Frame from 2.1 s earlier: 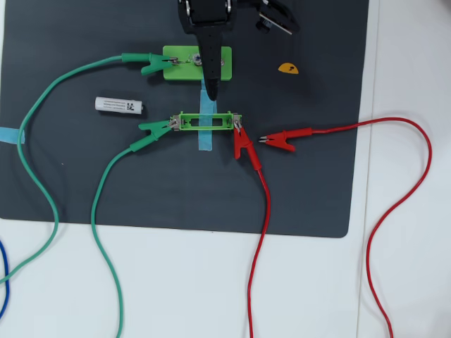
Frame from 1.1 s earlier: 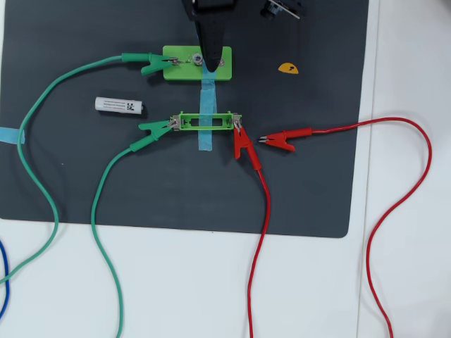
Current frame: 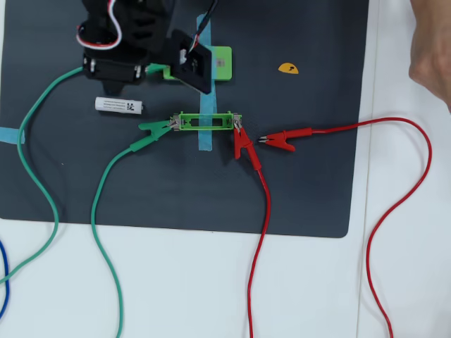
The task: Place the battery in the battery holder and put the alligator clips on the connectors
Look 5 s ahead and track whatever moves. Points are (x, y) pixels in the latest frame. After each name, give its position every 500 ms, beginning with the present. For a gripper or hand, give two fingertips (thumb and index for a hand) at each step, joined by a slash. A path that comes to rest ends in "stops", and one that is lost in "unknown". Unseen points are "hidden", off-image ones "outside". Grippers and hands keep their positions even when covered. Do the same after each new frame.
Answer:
white AA battery: (119, 106) (119, 106) (119, 106) (119, 106) (119, 106) hidden hidden (106, 105) (160, 100) (214, 95) (216, 111)
black robot gripper: (112, 96)/(115, 86) (111, 107)/(115, 90) (110, 117)/(115, 95) (109, 124)/(115, 98) (109, 124)/(115, 99) (111, 118)/(114, 99) (112, 113)/(114, 99) (99, 111)/(102, 98) (153, 109)/(155, 94) (206, 107)/(207, 89) (210, 123)/(210, 105)
human hand: (450, 111)/(450, 88) (444, 121)/(450, 100) (437, 131)/(449, 111) (431, 136)/(448, 118) (427, 135)/(446, 116) (424, 133)/(444, 114) (421, 131)/(442, 111) (440, 115)/(450, 94) outside outside outside

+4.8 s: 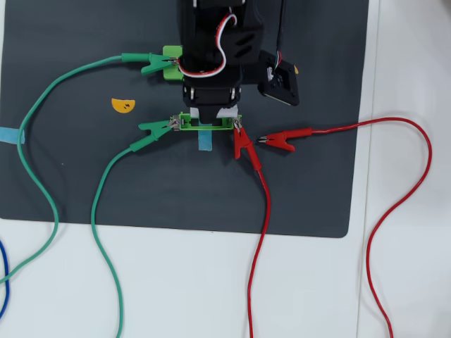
white AA battery: (214, 111) (220, 111) (216, 105) (208, 112) (208, 117) (209, 120) stops
black robot gripper: (206, 123)/(207, 106) (214, 124)/(214, 105) (211, 118)/(211, 99) (202, 124)/(203, 106) (202, 129)/(203, 111) (202, 132)/(203, 114) (202, 132)/(202, 115) (202, 132)/(202, 115) (203, 132)/(203, 115) (209, 140)/(209, 114) (208, 129)/(208, 115)

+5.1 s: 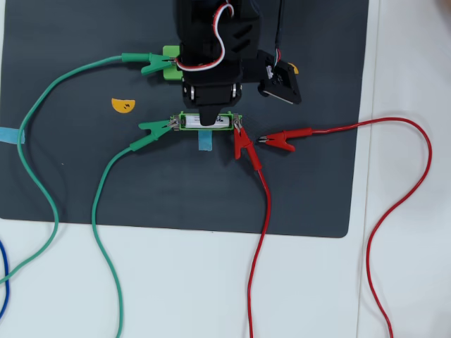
black robot gripper: (207, 125)/(207, 115) (204, 123)/(204, 115) (204, 125)/(204, 117) (203, 127)/(203, 120) (239, 121)/(238, 112) (293, 112)/(290, 101) (322, 113)/(318, 99) (312, 130)/(309, 112) (302, 147)/(300, 124) (298, 160)/(296, 132) (300, 164)/(298, 131)

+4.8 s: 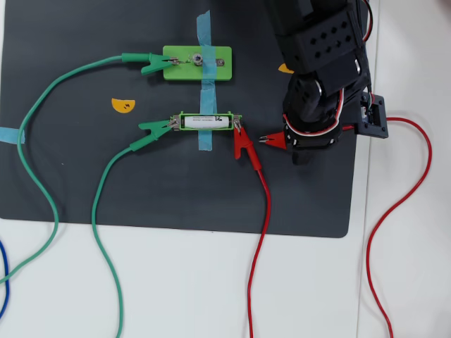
red alligator clip: (285, 139) (285, 139) (285, 139) (285, 139) (285, 138) (285, 136) (277, 118) (266, 97) (256, 87) (252, 85) (250, 84)
black robot gripper: (301, 164)/(298, 132) (300, 163)/(297, 131) (295, 162)/(292, 130) (296, 160)/(292, 130) (295, 154)/(292, 131) (294, 147)/(292, 131) (287, 129)/(285, 113) (272, 109)/(275, 93) (260, 100)/(266, 84) (254, 98)/(262, 83) (251, 97)/(260, 82)

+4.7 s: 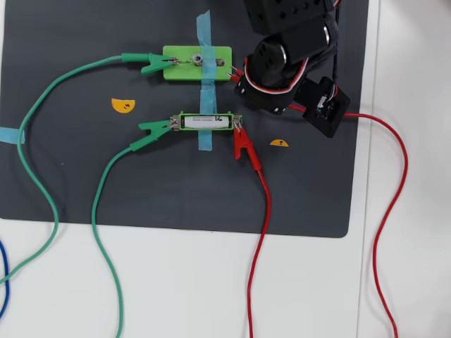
red alligator clip: (252, 85) (248, 83) (245, 82) (242, 80) stops
black robot gripper: (254, 98)/(262, 83) (250, 96)/(259, 82) (246, 94)/(256, 81) (243, 93)/(254, 80) (242, 93)/(253, 79) (242, 93)/(252, 79) (239, 96)/(252, 79) (227, 110)/(251, 79) (215, 125)/(251, 78) (225, 125)/(252, 77) (249, 115)/(253, 75)

